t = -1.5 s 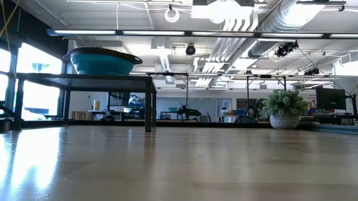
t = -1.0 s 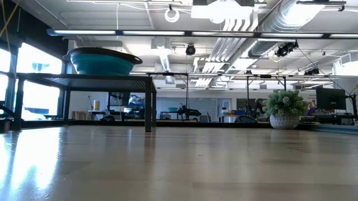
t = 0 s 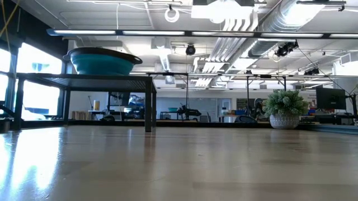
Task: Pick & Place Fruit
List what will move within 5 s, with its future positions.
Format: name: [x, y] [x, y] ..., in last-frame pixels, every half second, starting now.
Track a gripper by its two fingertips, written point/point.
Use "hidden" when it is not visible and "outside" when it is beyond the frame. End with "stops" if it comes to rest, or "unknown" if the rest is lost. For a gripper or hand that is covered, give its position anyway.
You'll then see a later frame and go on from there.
robot's left gripper: outside outside outside [110, 40]/[117, 39] [106, 45]/[114, 45] [109, 44]/[117, 44] [121, 43]/[121, 43] [140, 7]/[140, 7] outside outside outside

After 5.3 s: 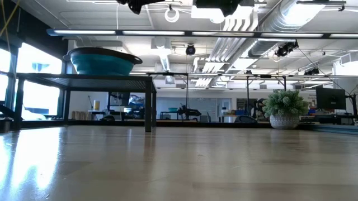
robot's left gripper: outside outside [161, 8]/[161, 8] [152, 8]/[152, 8] [133, 8]/[133, 8] outside outside outside outside outside outside
robot's right gripper: [197, 4]/[197, 4] outside outside outside outside outside [211, 2]/[211, 2] [206, 20]/[206, 20] [206, 20]/[206, 20] [206, 20]/[206, 20] [209, 24]/[209, 24]

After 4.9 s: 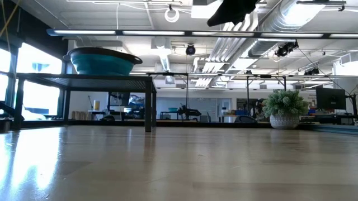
robot's right gripper: [209, 23]/[209, 23] [209, 24]/[209, 24] [209, 23]/[209, 23] [209, 24]/[209, 24] [210, 30]/[210, 30] [211, 36]/[211, 36] stops

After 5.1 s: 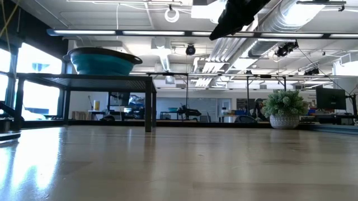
black-handled knife: [6, 136] [22, 95] [38, 54] [53, 40] [102, 40] [121, 52] [130, 66] [138, 65] [145, 61] [143, 59] [139, 64]
robot's left gripper: outside outside outside outside/[2, 29] [80, 45]/[85, 42] [109, 42]/[114, 40] [120, 66]/[125, 64] [128, 73]/[133, 72] [136, 66]/[141, 64] [128, 59]/[133, 58] [128, 65]/[132, 65]
robot's right gripper: [211, 38]/[211, 38] [212, 38]/[212, 38] [218, 31]/[218, 31] [219, 31]/[219, 31] [224, 36]/[224, 36] [226, 38]/[226, 38] [228, 40]/[228, 40] [228, 40]/[228, 40] [229, 40]/[229, 40] [231, 42]/[231, 42] [231, 42]/[231, 42]

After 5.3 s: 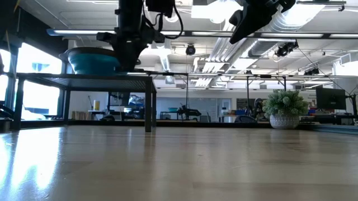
black-handled knife: [136, 70] [143, 59] [141, 59] [138, 60] [130, 65] [123, 70] [119, 73] stops
robot's left gripper: [124, 72]/[128, 72] [132, 62]/[136, 62] [133, 61]/[137, 62] [126, 61]/[130, 62] [121, 67]/[125, 68] [121, 67]/[128, 69] [130, 65]/[131, 65] [157, 46]/[157, 46] [188, 37]/[188, 37] [220, 30]/[220, 30] [222, 28]/[222, 28]
robot's right gripper: [232, 42]/[232, 42] [231, 42]/[231, 42] [232, 42]/[232, 42] [232, 42]/[232, 42] [232, 42]/[232, 42] [232, 43]/[232, 43] [232, 43]/[232, 43] [234, 38]/[234, 38] [236, 17]/[236, 17] outside outside

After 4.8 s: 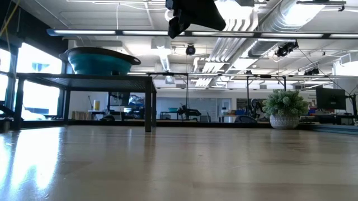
robot's left gripper: [222, 28]/[222, 28] [217, 33]/[217, 33] [198, 43]/[198, 43] [153, 23]/[153, 23] [106, 16]/[106, 16] [79, 13]/[79, 13] [67, 17]/[67, 17] [73, 31]/[73, 31] [72, 44]/[72, 44] stops

